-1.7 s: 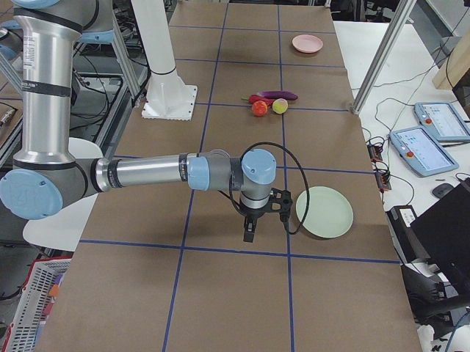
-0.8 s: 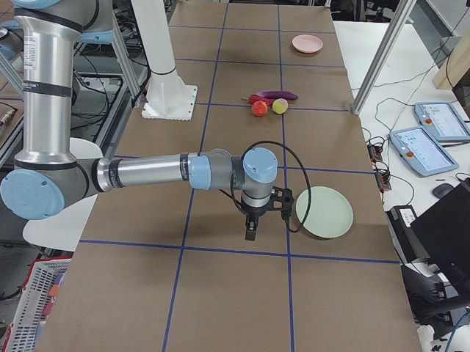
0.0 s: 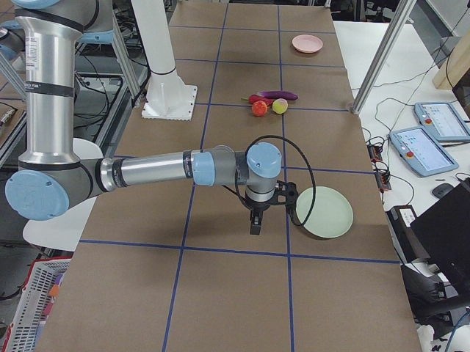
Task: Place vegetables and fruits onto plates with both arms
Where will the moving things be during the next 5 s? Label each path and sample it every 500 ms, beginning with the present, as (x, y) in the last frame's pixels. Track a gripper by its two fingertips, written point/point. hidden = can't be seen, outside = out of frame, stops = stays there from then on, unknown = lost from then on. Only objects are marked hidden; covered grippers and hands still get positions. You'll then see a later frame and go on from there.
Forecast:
purple eggplant: (277, 95) (277, 95) (277, 95) (277, 95) (277, 95) hidden hidden hidden hidden (305, 54) (309, 45)
robot's left gripper: outside (283, 6)/(278, 12) (279, 32)/(277, 39) (281, 63)/(281, 71) (283, 80)/(284, 89) (282, 86)/(283, 95) (279, 91)/(280, 98) (276, 95)/(277, 100) (285, 88)/(285, 91) (297, 66)/(298, 69) (307, 45)/(307, 49)
robot's right gripper: (257, 205)/(255, 229) (265, 194)/(265, 218) (268, 190)/(268, 214) (275, 179)/(276, 203) (284, 161)/(285, 185) (287, 139)/(287, 162) (286, 122)/(285, 144) (282, 112)/(281, 133) (279, 107)/(280, 126) (276, 95)/(277, 112) (275, 88)/(276, 103)

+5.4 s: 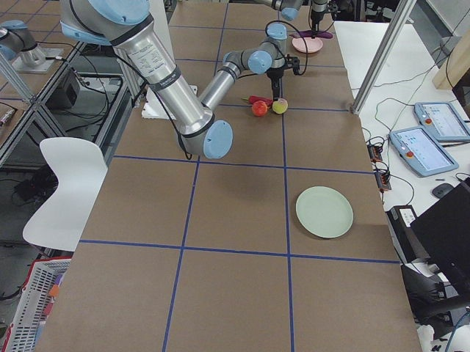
red pomegranate: (259, 109) (259, 109) (259, 109) (259, 108) (259, 108) (259, 108) (266, 99) (280, 98) (293, 116) (306, 144) (319, 173)
robot's left gripper: (311, 36)/(311, 40) (312, 31)/(312, 36) (311, 32)/(310, 37) (310, 31)/(310, 37) (312, 28)/(310, 40) (313, 28)/(311, 40) (313, 33)/(312, 44) (302, 43)/(302, 52) (285, 58)/(286, 66) (269, 76)/(270, 85) (263, 88)/(262, 98)
robot's right gripper: (273, 87)/(275, 100) (270, 90)/(272, 102) (268, 96)/(270, 107) (265, 99)/(267, 110) (261, 101)/(263, 112) (259, 102)/(260, 112) (265, 95)/(265, 104) (278, 89)/(278, 100) (292, 108)/(296, 119) (305, 136)/(312, 148) (316, 167)/(325, 180)

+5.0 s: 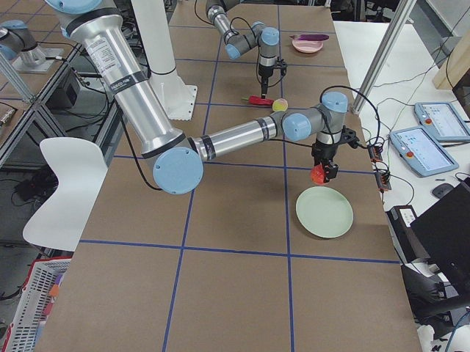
red chili pepper: (259, 100) (262, 97) (266, 94) (269, 90) (284, 71) (299, 52) (309, 39) (309, 41) (309, 43) stops
red pomegranate: (319, 175) (317, 184) (315, 194) (313, 204) (311, 206) (309, 208) stops
robot's left gripper: (262, 89)/(262, 98) (259, 96)/(259, 105) (258, 100)/(258, 104) (265, 90)/(265, 94) (275, 75)/(275, 78) (294, 53)/(294, 56) (308, 37)/(307, 41) (311, 35)/(311, 39) (311, 36)/(311, 40) (310, 37)/(309, 45) (312, 33)/(310, 46)
robot's right gripper: (317, 168)/(325, 181) (315, 185)/(325, 199) (314, 196)/(323, 210) (310, 198)/(319, 212) (305, 196)/(316, 212) (308, 179)/(317, 196) (303, 150)/(310, 167) (291, 125)/(294, 141) (281, 109)/(282, 123) (272, 104)/(274, 117) (268, 98)/(269, 110)

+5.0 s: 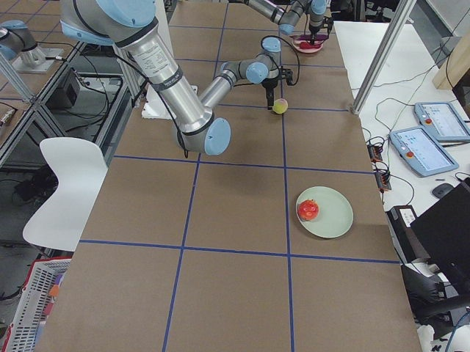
yellow-green peach: (280, 106) (280, 106) (280, 106) (280, 106) (282, 104) (287, 97) (300, 104) (317, 119) (327, 150) (336, 183) (337, 199)
robot's left gripper: (312, 33)/(310, 45) (314, 32)/(311, 44) (314, 31)/(311, 44) (314, 31)/(311, 43) (314, 31)/(311, 43) (313, 32)/(311, 43) (299, 25)/(296, 34) (291, 18)/(287, 27) stops
robot's right gripper: (268, 97)/(270, 109) (273, 95)/(274, 106) (277, 97)/(279, 108) (278, 100)/(281, 110) (280, 100)/(282, 109) (285, 91)/(287, 101) (298, 90)/(300, 100) (315, 112)/(321, 123) (337, 151)/(344, 164) (339, 185)/(346, 197) (331, 195)/(338, 208)

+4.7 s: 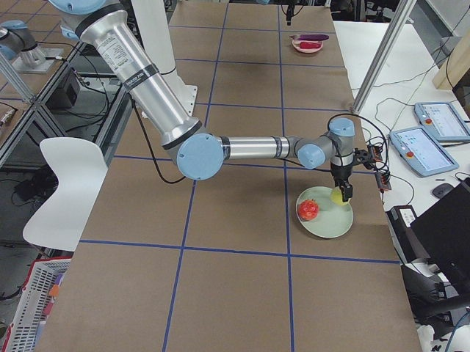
yellow-green peach: (340, 195) (336, 201) (333, 205) stops
robot's left gripper: (290, 17)/(288, 26) (290, 17)/(288, 26) (290, 17)/(287, 26) (292, 9)/(287, 18) (288, 1)/(283, 9) outside outside outside stops
robot's right gripper: (335, 191)/(342, 204) (331, 194)/(338, 208) (330, 188)/(339, 206) (306, 187)/(314, 208) (276, 201)/(281, 224) (264, 210)/(269, 235) (259, 217)/(263, 243) (254, 221)/(258, 246) (249, 222)/(250, 248) (246, 213)/(245, 239) (245, 213)/(245, 240)

